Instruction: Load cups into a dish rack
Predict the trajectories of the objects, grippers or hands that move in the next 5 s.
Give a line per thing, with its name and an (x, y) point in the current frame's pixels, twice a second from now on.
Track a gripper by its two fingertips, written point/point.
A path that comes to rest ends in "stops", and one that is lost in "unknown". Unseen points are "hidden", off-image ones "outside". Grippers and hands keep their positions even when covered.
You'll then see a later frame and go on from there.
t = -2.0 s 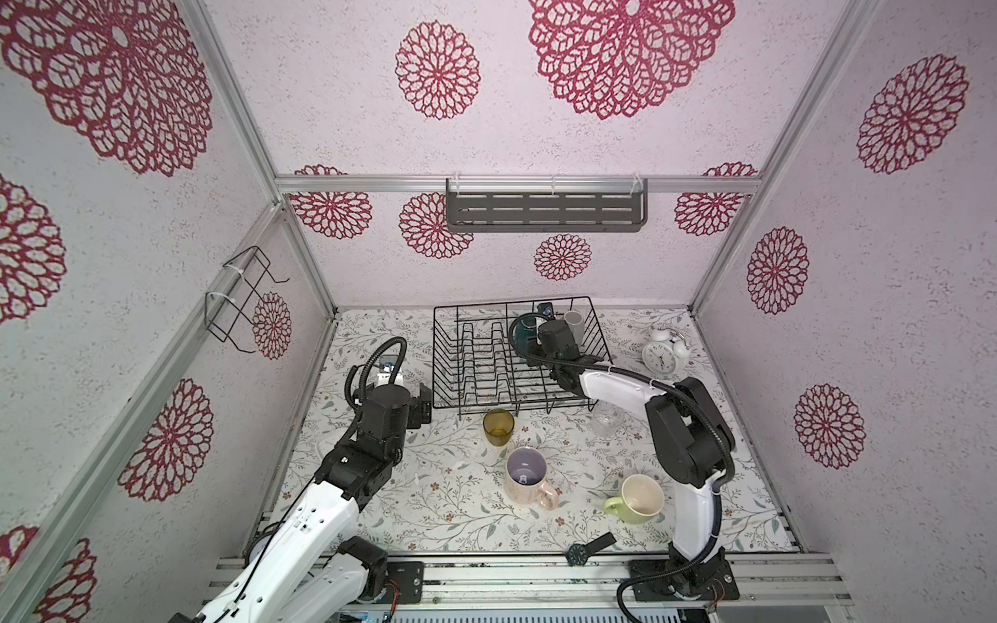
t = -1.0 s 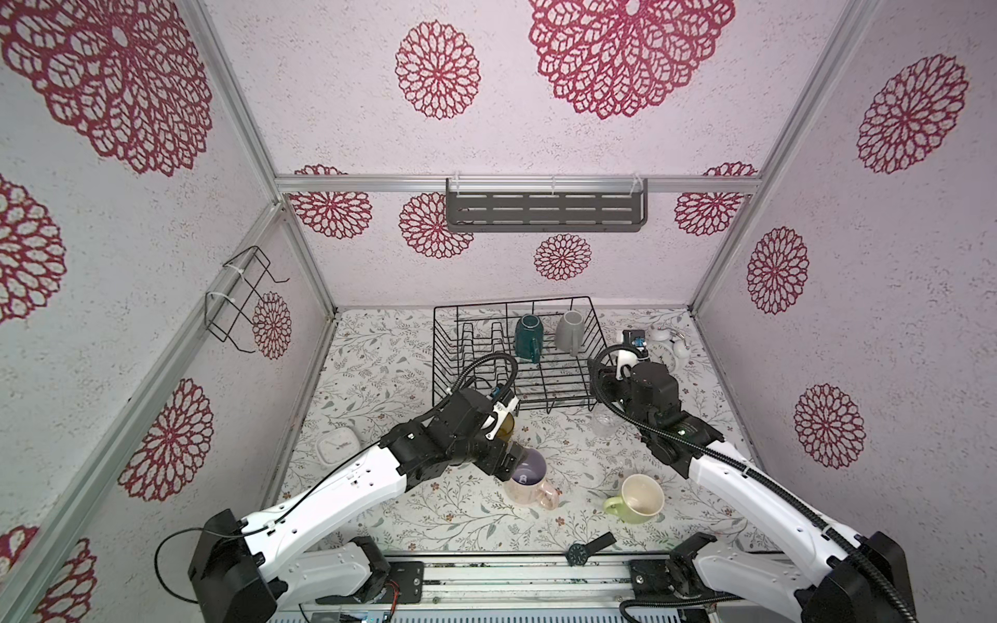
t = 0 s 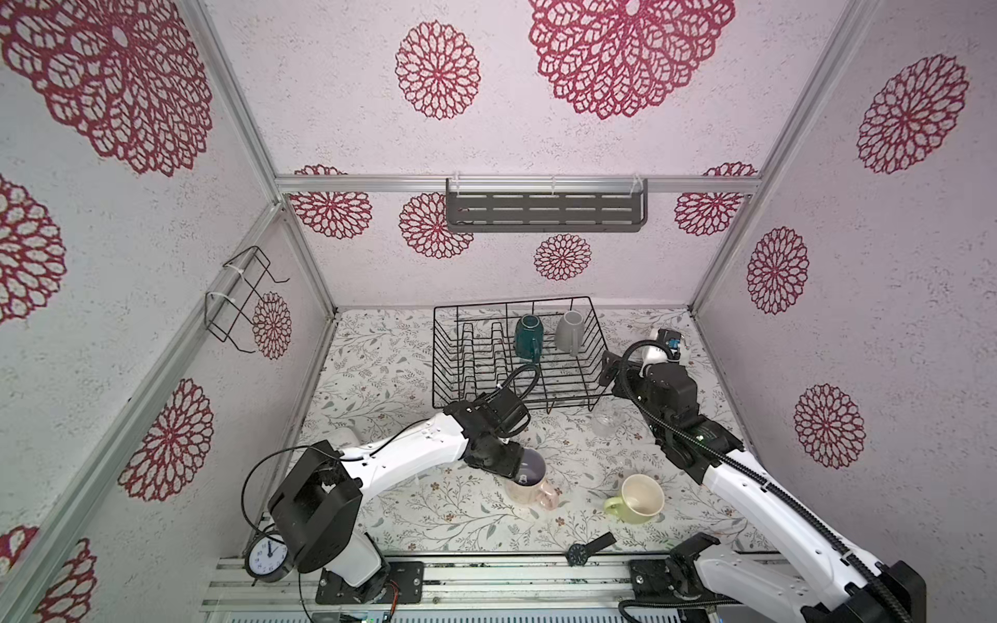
pink mug: (528, 477) (522, 482) (509, 456) (508, 433) (514, 417) (509, 385) (511, 371) (506, 367) (505, 363) (527, 352) (552, 349)
robot's left gripper: (493, 464)/(517, 472) (495, 476)/(499, 476) (486, 454)/(490, 455) (477, 420)/(481, 423) (491, 397)/(495, 400) (487, 368)/(492, 371) (491, 358)/(496, 361) (487, 352)/(492, 354) (472, 349)/(496, 360) (459, 356)/(502, 374) (447, 361)/(490, 377)
robot's right gripper: (605, 354)/(645, 363) (599, 352)/(638, 360) (573, 350)/(604, 351) (555, 383)/(572, 376) (537, 426)/(542, 424) (525, 414)/(522, 414) (517, 403)/(511, 407) (511, 399)/(508, 402) (504, 397)/(502, 400) (524, 377)/(523, 380) (554, 370)/(560, 370)

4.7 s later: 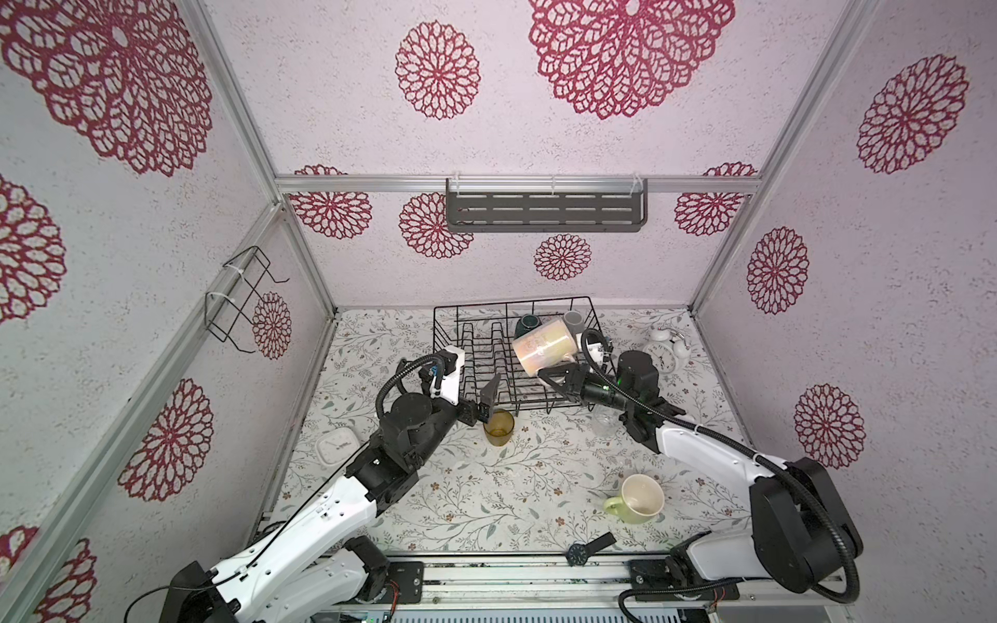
pink mug: (544, 347) (557, 350) (568, 359) (573, 362) (575, 359) (576, 356) (576, 355) (575, 357) (574, 359) (573, 361) (573, 368)
robot's left gripper: (457, 358)/(499, 376) (441, 361)/(485, 376) (408, 379)/(454, 380) (404, 389)/(449, 389) stops
robot's right gripper: (538, 373)/(540, 375) (564, 369)/(570, 368) (575, 377)/(581, 375) (579, 378)/(586, 376) (575, 366)/(582, 364) (577, 370)/(583, 369) (582, 370)/(588, 369) (584, 374)/(593, 373) (584, 369)/(591, 368) (581, 369)/(587, 368) (581, 381)/(594, 378)

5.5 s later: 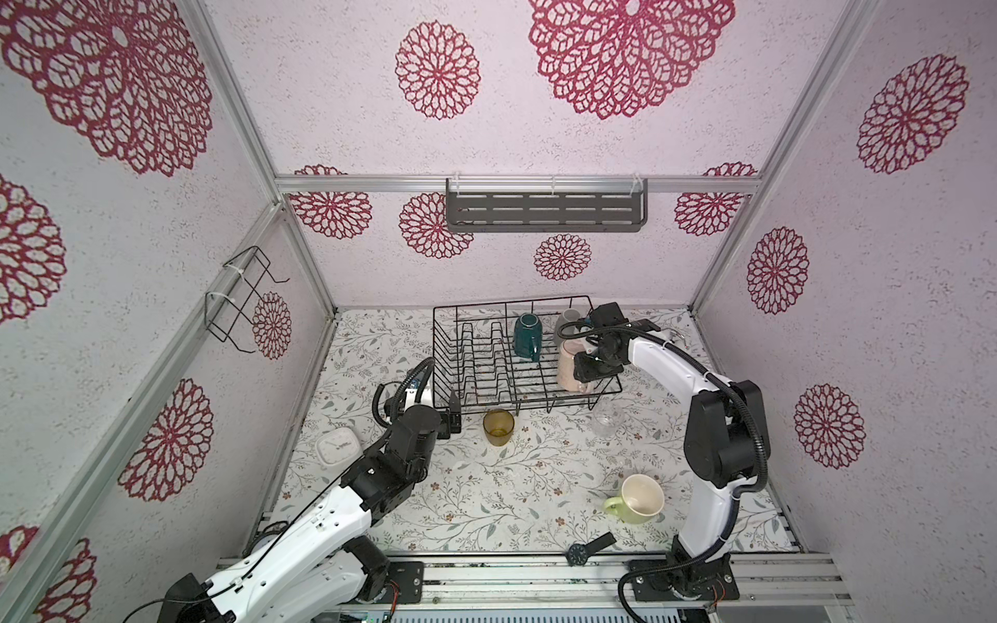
robot's left gripper: (407, 393)/(452, 393) (408, 393)/(453, 393) (409, 394)/(453, 394) (410, 394)/(454, 394) (411, 394)/(455, 395) (435, 405)/(476, 412) (458, 419)/(498, 428) (461, 421)/(496, 422) (469, 425)/(499, 425) (474, 430)/(495, 429) (478, 439)/(487, 439)
robot's right gripper: (576, 376)/(591, 373) (580, 382)/(589, 380) (582, 380)/(589, 379) (582, 367)/(589, 365) (582, 374)/(589, 372) (581, 368)/(591, 366) (585, 357)/(602, 355) (592, 356)/(612, 353) stops

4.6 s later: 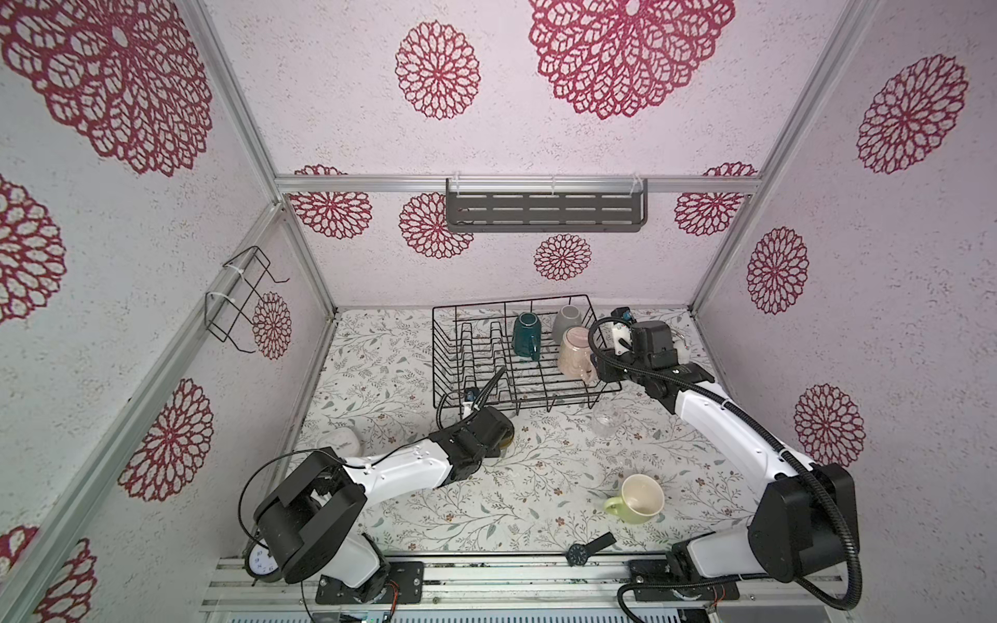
amber glass: (498, 435) (497, 440) (495, 435) (490, 419) (507, 418) (508, 413) (510, 407) (512, 403) (513, 399) (533, 356) (533, 364)
robot's left gripper: (472, 432)/(492, 431) (481, 440)/(487, 440) (482, 438)/(484, 438) (472, 406)/(475, 408) (497, 402)/(499, 404) (498, 395)/(501, 398) (498, 388)/(501, 390) (495, 387)/(498, 389) (479, 378)/(507, 397) (454, 382)/(494, 406) (404, 387)/(450, 398)
robot's right gripper: (592, 357)/(612, 354) (591, 358)/(611, 355) (597, 356)/(618, 356) (555, 366)/(574, 364) (519, 404)/(525, 406) (515, 404)/(512, 412) (503, 396)/(496, 409) (497, 399)/(493, 411) (499, 392)/(497, 402) (516, 345)/(532, 343) (525, 367)/(548, 361)

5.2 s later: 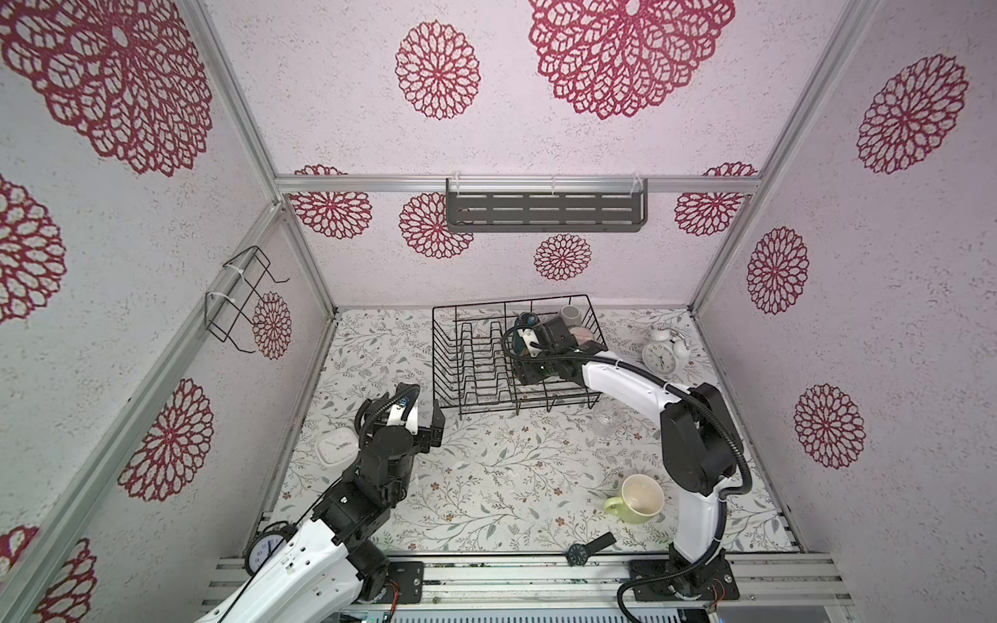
clear glass: (603, 421) (603, 421) (603, 421) (603, 421) (603, 421) (603, 421) (603, 421) (598, 420) (586, 423) (541, 453) (522, 472)
robot's left gripper: (389, 396)/(435, 402) (384, 402)/(431, 406) (384, 404)/(431, 408) (384, 404)/(431, 409) (384, 403)/(430, 407) (399, 392)/(445, 401) (415, 387)/(459, 398) (418, 385)/(462, 396) (412, 387)/(456, 395) (429, 423)/(470, 427) (448, 442)/(484, 444)
robot's right gripper: (516, 369)/(539, 360) (518, 374)/(542, 365) (521, 368)/(547, 362) (518, 368)/(546, 361) (517, 363)/(551, 356) (547, 351)/(586, 347) (618, 396)/(652, 407) (612, 409)/(631, 417) (604, 423)/(606, 424) (552, 454)/(554, 453) (525, 467)/(540, 464)

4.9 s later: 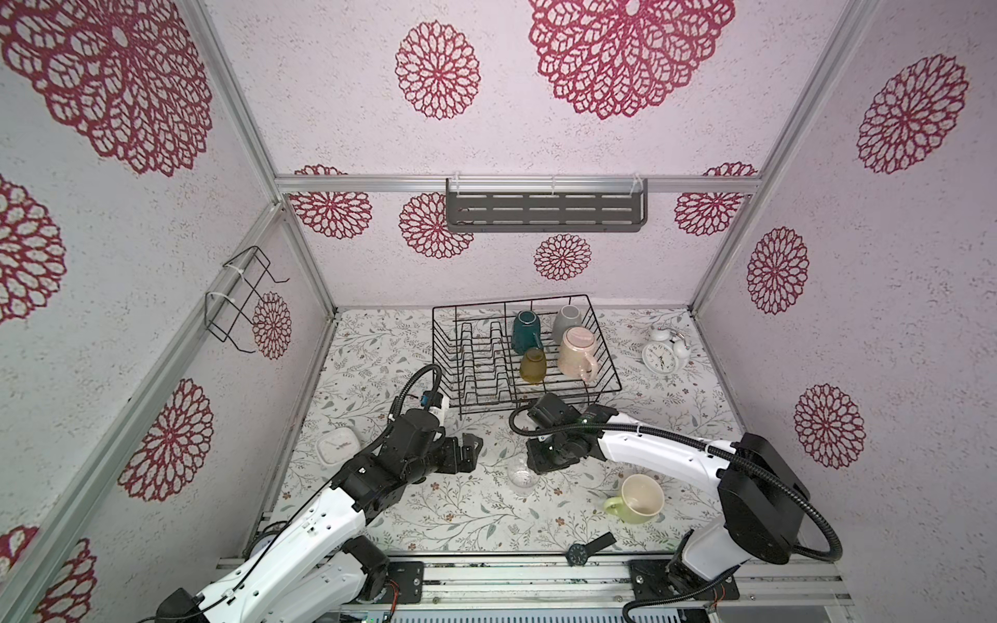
clear glass: (522, 472) (522, 472) (521, 473) (518, 465) (514, 437) (511, 402) (513, 400) (513, 396) (513, 393) (513, 392) (519, 378)
robot's left gripper: (444, 442)/(482, 443) (474, 449)/(509, 457) (486, 460)/(520, 473) (505, 475)/(507, 476) (487, 421)/(489, 422) (495, 389)/(497, 391) (504, 391)/(507, 393) (501, 389)/(503, 390) (493, 385)/(495, 386) (491, 384)/(495, 387) (462, 378)/(494, 399)
robot's right gripper: (528, 466)/(539, 464) (559, 423)/(582, 423) (588, 401)/(614, 403) (597, 393)/(624, 396) (559, 393)/(583, 392) (519, 403)/(528, 412) (502, 399)/(506, 410) (503, 387)/(504, 399) (498, 391)/(497, 402) (497, 390)/(496, 400) (506, 371)/(512, 379)

